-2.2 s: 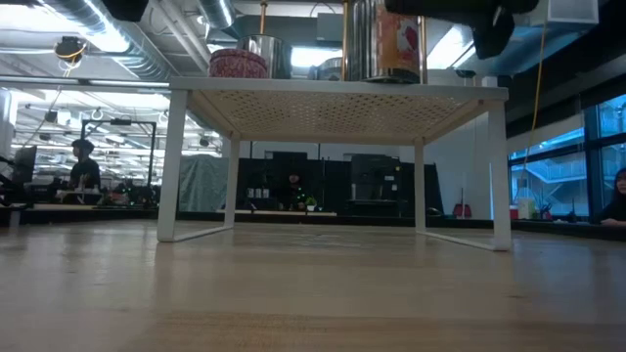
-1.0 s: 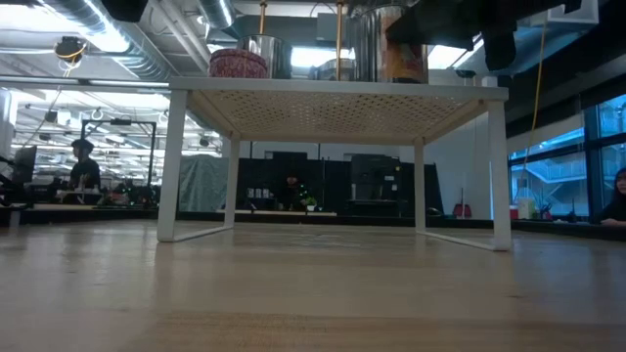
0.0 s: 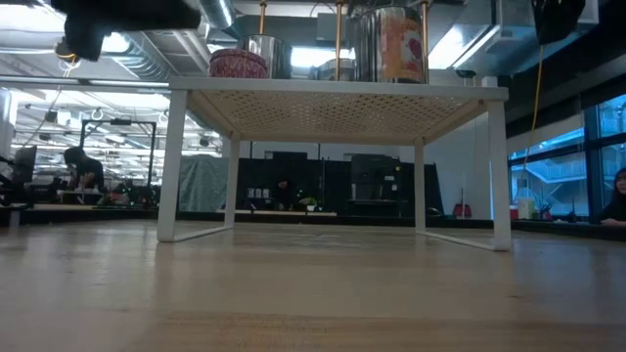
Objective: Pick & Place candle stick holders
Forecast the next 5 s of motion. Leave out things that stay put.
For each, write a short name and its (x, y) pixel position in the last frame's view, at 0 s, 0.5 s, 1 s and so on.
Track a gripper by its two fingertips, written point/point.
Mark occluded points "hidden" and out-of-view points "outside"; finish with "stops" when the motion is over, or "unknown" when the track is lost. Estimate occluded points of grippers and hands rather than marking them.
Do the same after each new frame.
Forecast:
red patterned candle tin: (238, 66) (240, 67) (246, 68) (259, 68) (272, 68) (283, 70) (293, 71) (302, 73) stops
left gripper: (200, 18)/(192, 23) (204, 55)/(197, 60) (213, 78)/(206, 81) (227, 77)/(221, 80) (242, 77)/(235, 79) outside outside outside outside outside outside

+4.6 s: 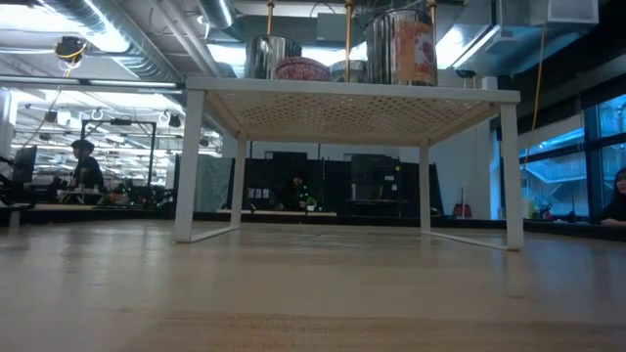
right gripper: outside outside outside (546, 8)/(548, 31) (508, 35)/(519, 66) (497, 56)/(510, 86) (490, 77)/(500, 107) (491, 106)/(495, 113) (483, 131)/(499, 100) stops

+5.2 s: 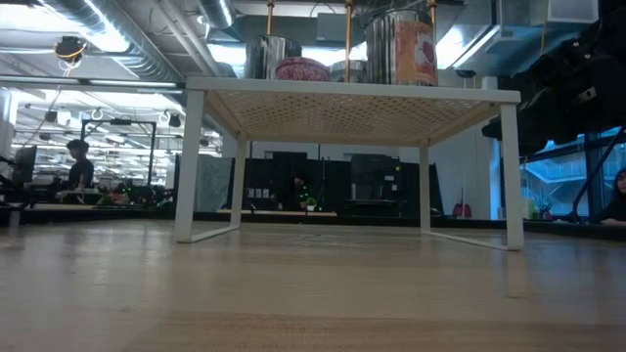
left gripper: outside (125, 56)/(129, 25) (129, 69)/(133, 38) (137, 86)/(141, 55) (135, 112)/(144, 80) (128, 140)/(143, 107) (126, 146)/(141, 116) (129, 148)/(140, 120) (134, 146)/(140, 122) stops

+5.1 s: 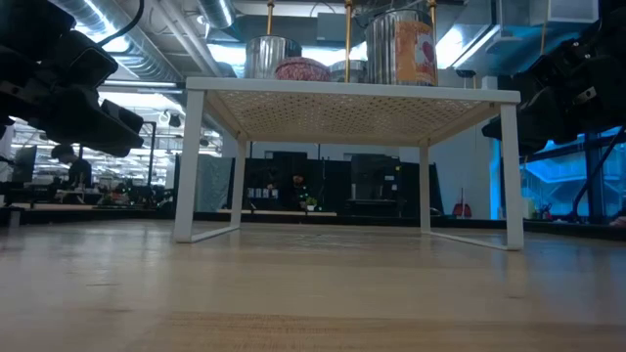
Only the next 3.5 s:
left gripper: (134, 147)/(140, 122) (128, 143)/(140, 119) (125, 129)/(140, 95) (123, 116)/(139, 73) (123, 111)/(139, 66) stops

